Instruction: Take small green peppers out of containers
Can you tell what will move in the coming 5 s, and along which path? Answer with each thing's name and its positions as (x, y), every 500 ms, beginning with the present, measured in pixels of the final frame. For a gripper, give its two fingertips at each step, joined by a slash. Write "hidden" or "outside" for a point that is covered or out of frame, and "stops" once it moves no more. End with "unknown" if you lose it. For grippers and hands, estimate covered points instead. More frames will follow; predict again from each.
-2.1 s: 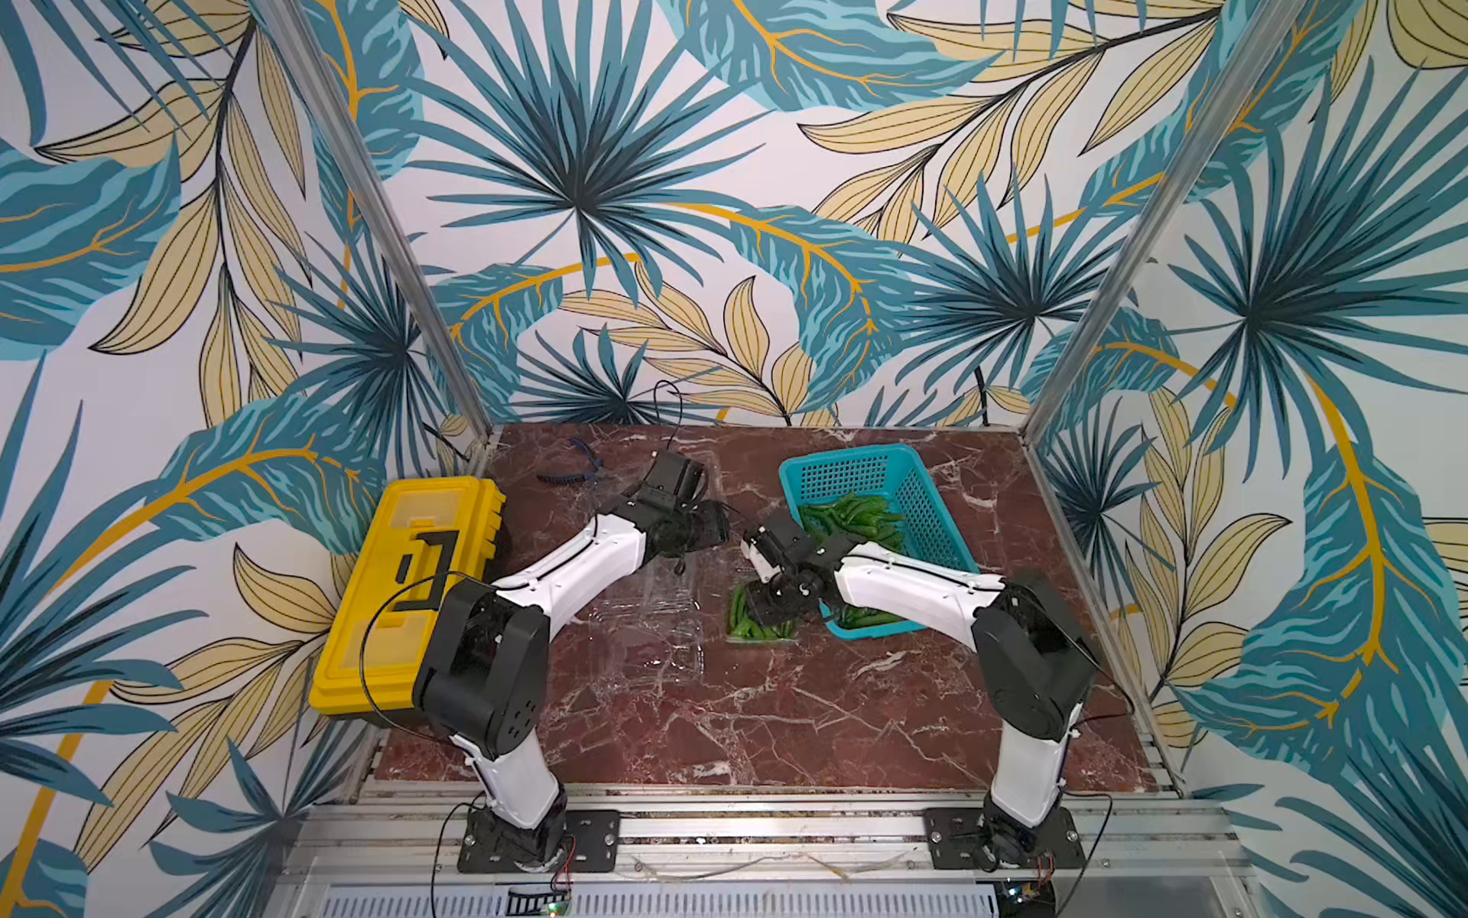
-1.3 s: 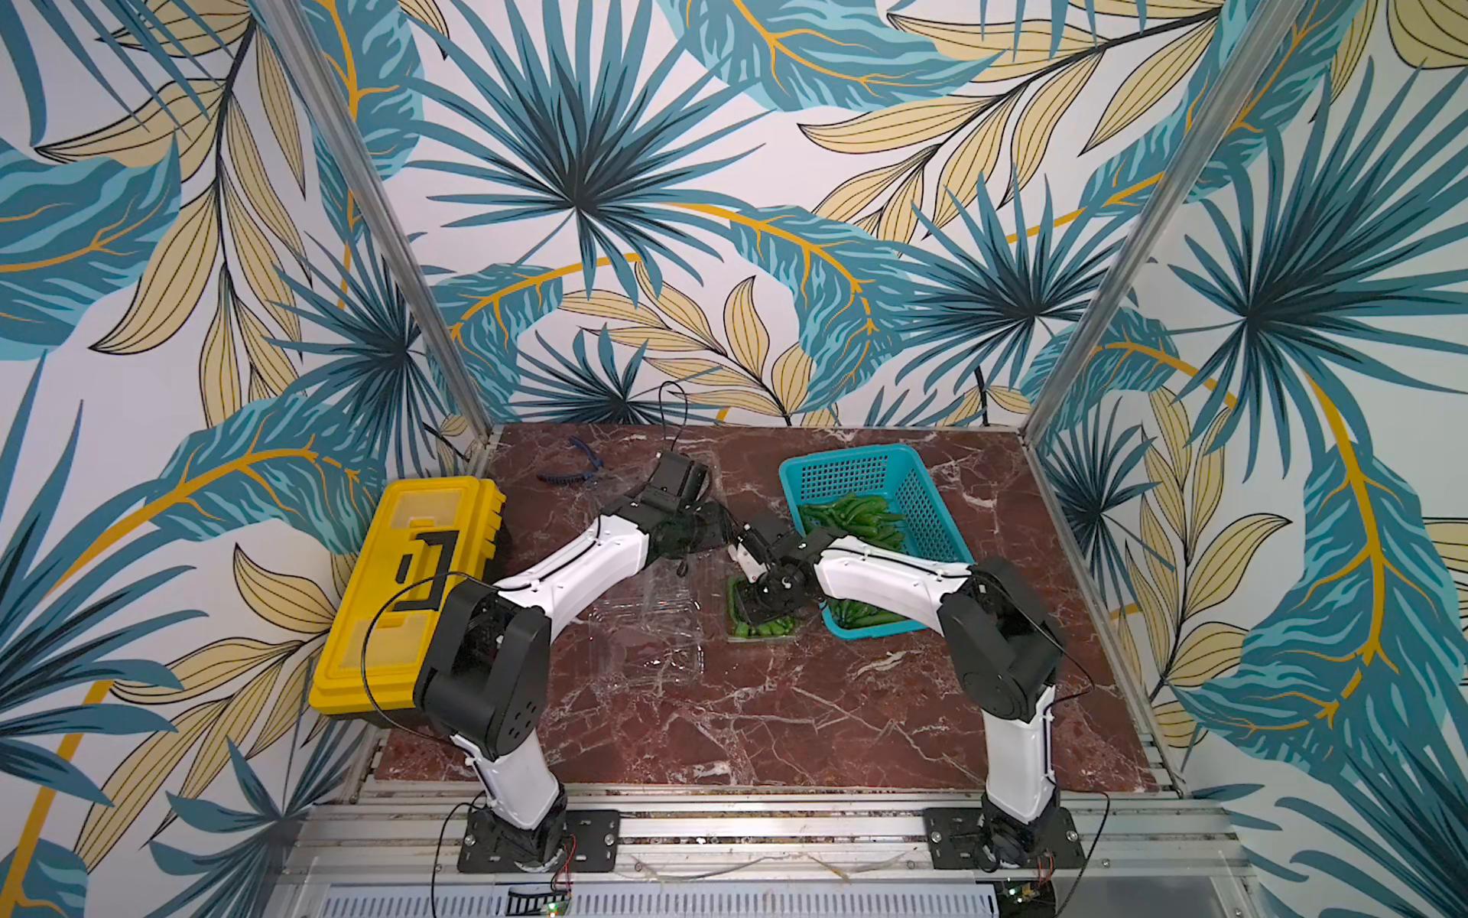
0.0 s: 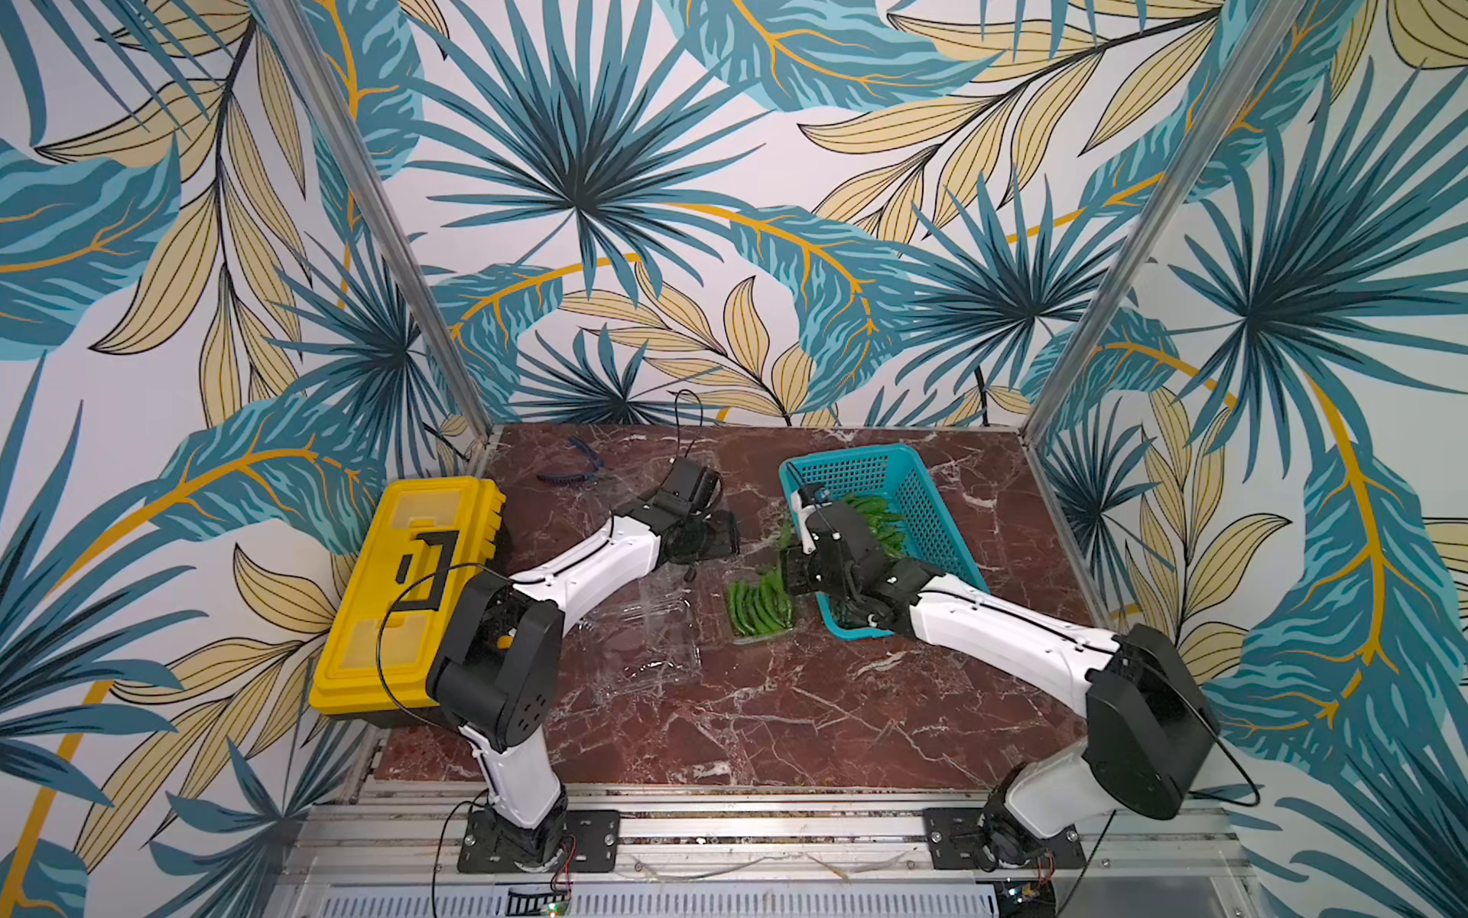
small green pepper: (803, 578) (873, 594) (872, 601) (872, 601) (872, 601) (872, 601) (872, 601) (872, 601) (872, 601) (872, 601) hidden
small green pepper: (773, 601) (773, 601) (773, 601) (773, 605) (772, 605) (771, 590) (784, 549) (810, 519) (828, 521) stops
left gripper: (739, 551)/(734, 519) (760, 558)/(759, 529) (768, 574)/(780, 553) (761, 584)/(783, 574) (762, 585)/(778, 580) (768, 570)/(776, 566) (785, 525)/(792, 520) (815, 496)/(822, 488) (833, 503)/(842, 491) (789, 507)/(800, 483) (723, 521)/(725, 493)
right gripper: (791, 585)/(789, 574) (872, 584)/(871, 567) (872, 594)/(869, 569) (871, 593)/(869, 568) (868, 592)/(868, 567) (867, 592)/(867, 567) (867, 592)/(867, 567) (868, 592)/(868, 567) (869, 592)/(869, 567) (844, 593)/(843, 565) (784, 605)/(780, 575)

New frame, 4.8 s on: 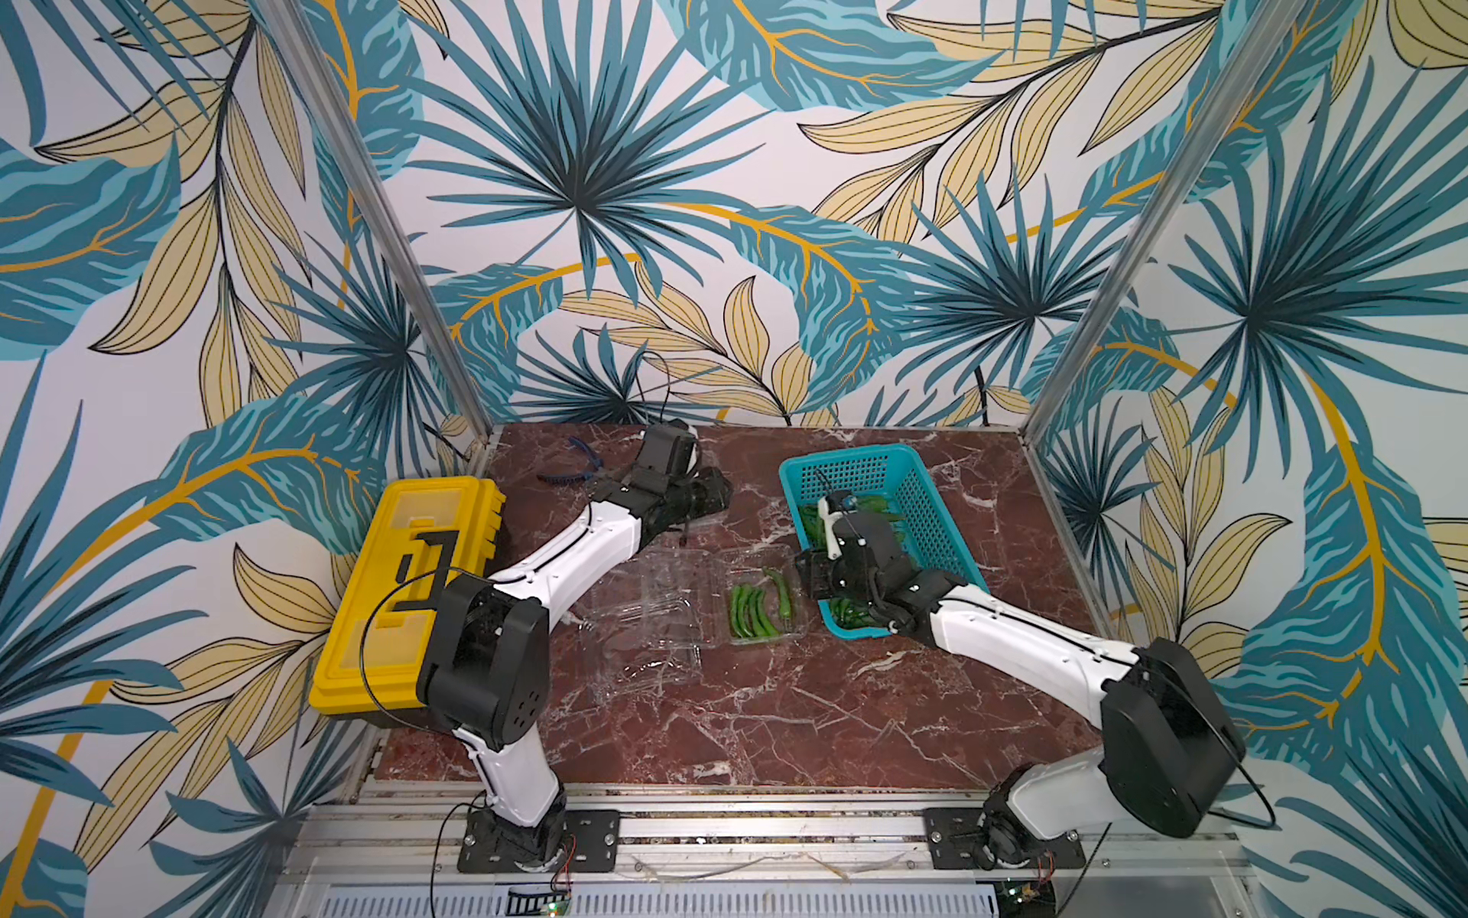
small green pepper: (757, 613) (757, 613) (757, 613) (757, 613) (757, 613) (762, 613) hidden (858, 604) stops
left gripper: (723, 509)/(727, 482) (723, 537)/(723, 509) (724, 537)/(724, 509) (725, 537)/(725, 509) (725, 537)/(725, 509) (726, 540)/(725, 512) (733, 545)/(729, 516) (751, 552)/(750, 522) (747, 588)/(769, 573) (741, 603)/(770, 594) (743, 605)/(764, 600)
right gripper: (803, 594)/(801, 562) (757, 620)/(750, 594) (759, 621)/(750, 596) (762, 622)/(750, 597) (760, 622)/(750, 599) (766, 614)/(760, 603) (799, 590)/(796, 579) (840, 591)/(836, 574) stops

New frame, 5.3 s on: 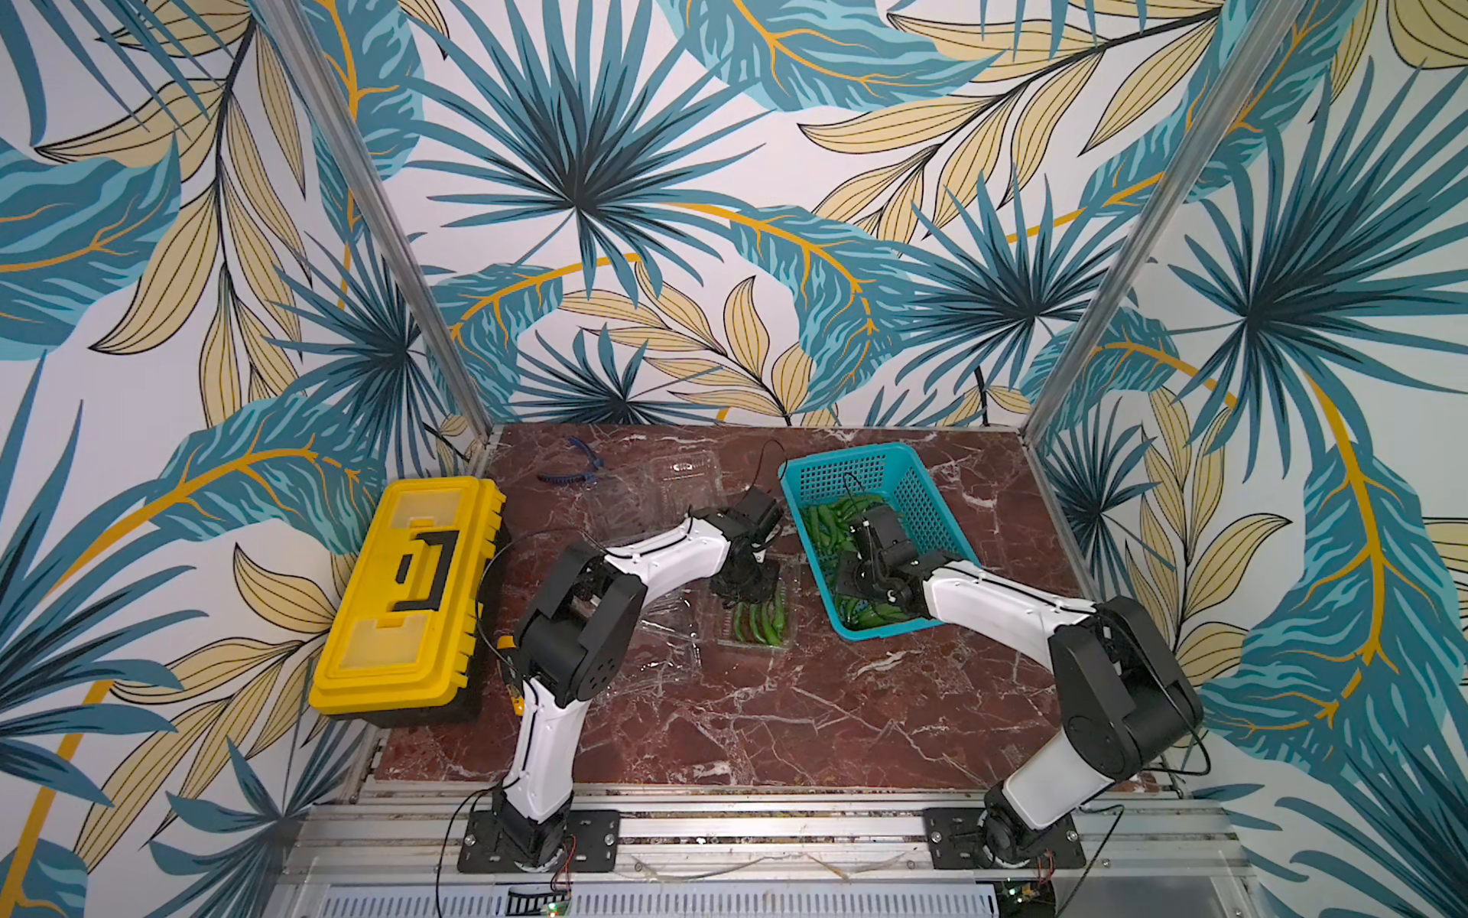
teal plastic basket: (876, 537) (867, 541) (851, 549) stops
small green pepper: (872, 601) (861, 604) (842, 610) stops
small green pepper: (860, 608) (847, 610) (823, 613) stops
small green pepper: (752, 617) (762, 589) (780, 549) (785, 552) (791, 555) stops
left gripper: (748, 604)/(759, 601) (758, 573)/(769, 570) (773, 537)/(782, 532) (762, 545)/(768, 531) (752, 552)/(755, 529) (741, 560)/(741, 528) (736, 583)/(748, 562) (731, 606)/(754, 597) (731, 615)/(754, 611) (734, 615)/(750, 612) (755, 594)/(768, 590)
right gripper: (849, 597)/(842, 571) (832, 595)/(829, 576) (817, 597)/(817, 581) (826, 598)/(827, 578) (835, 600)/(837, 576) (844, 601)/(846, 574) (842, 601)/(844, 574) (840, 601)/(843, 574) (842, 599)/(845, 573) stops

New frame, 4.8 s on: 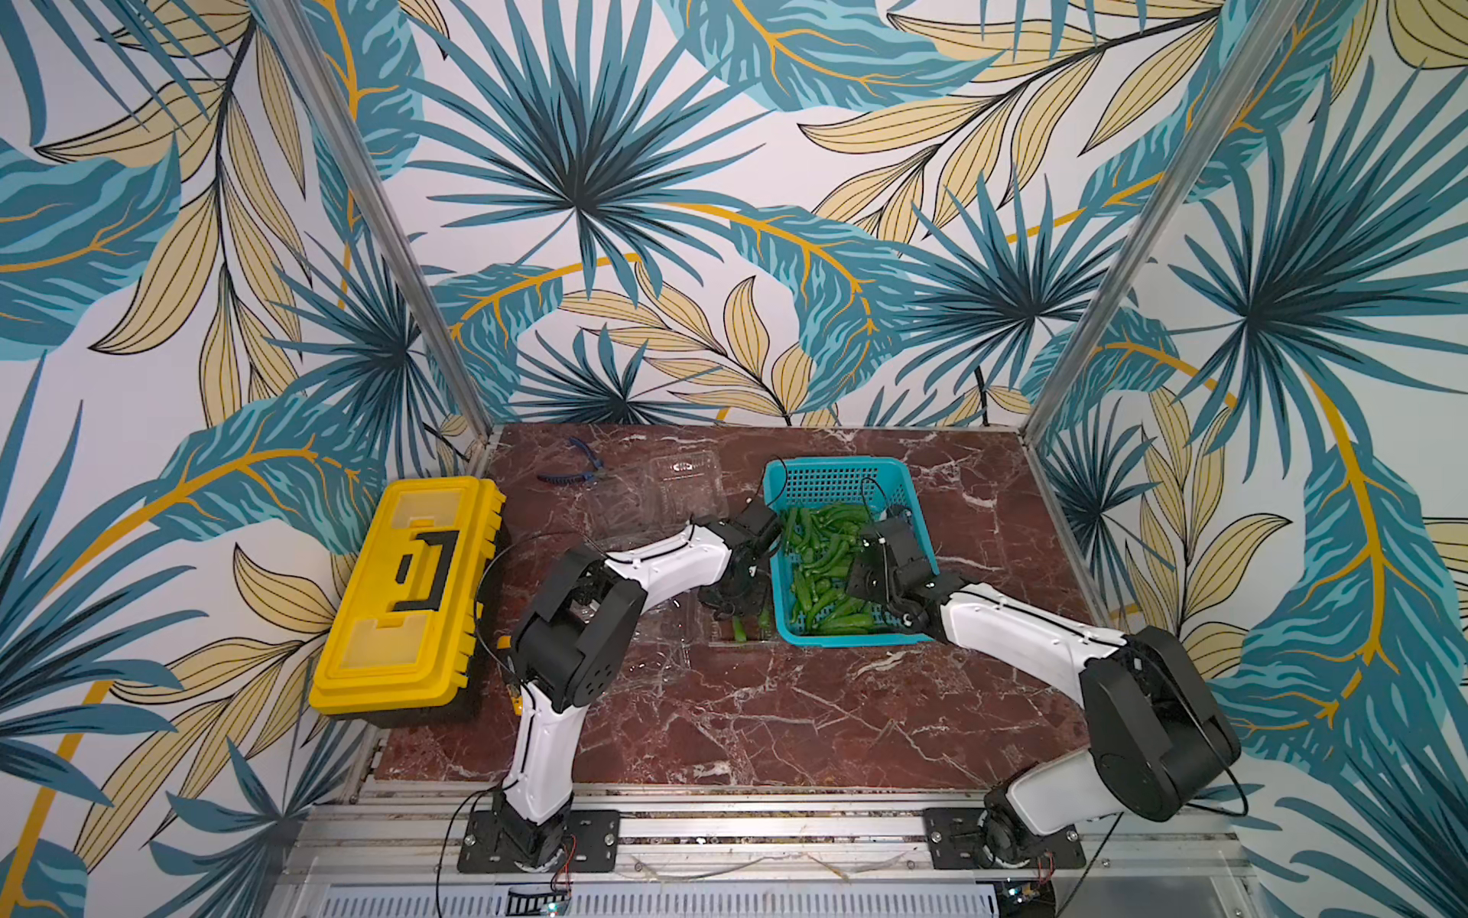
small green pepper: (741, 617) (783, 572) (812, 560) stops
small green pepper: (764, 606) (764, 606) (764, 606) (764, 606) (764, 606) (763, 606) (748, 606) (755, 544) (814, 553) (821, 574) (818, 574)
left gripper: (736, 615)/(748, 613) (784, 563)/(799, 556) (794, 536)/(805, 511) (744, 546)/(751, 517) (740, 592)/(768, 579) (746, 599)/(771, 592) (749, 597)/(761, 592) (759, 537)/(768, 532) (810, 551)/(835, 539) (697, 521)/(702, 484) (651, 546)/(655, 510)
right gripper: (849, 594)/(853, 569) (858, 594)/(862, 568) (864, 594)/(869, 567) (864, 594)/(869, 567) (862, 594)/(867, 567) (862, 594)/(867, 567) (862, 594)/(867, 567) (862, 594)/(867, 567) (917, 588)/(927, 558) (950, 597)/(950, 562) (946, 590)/(946, 557)

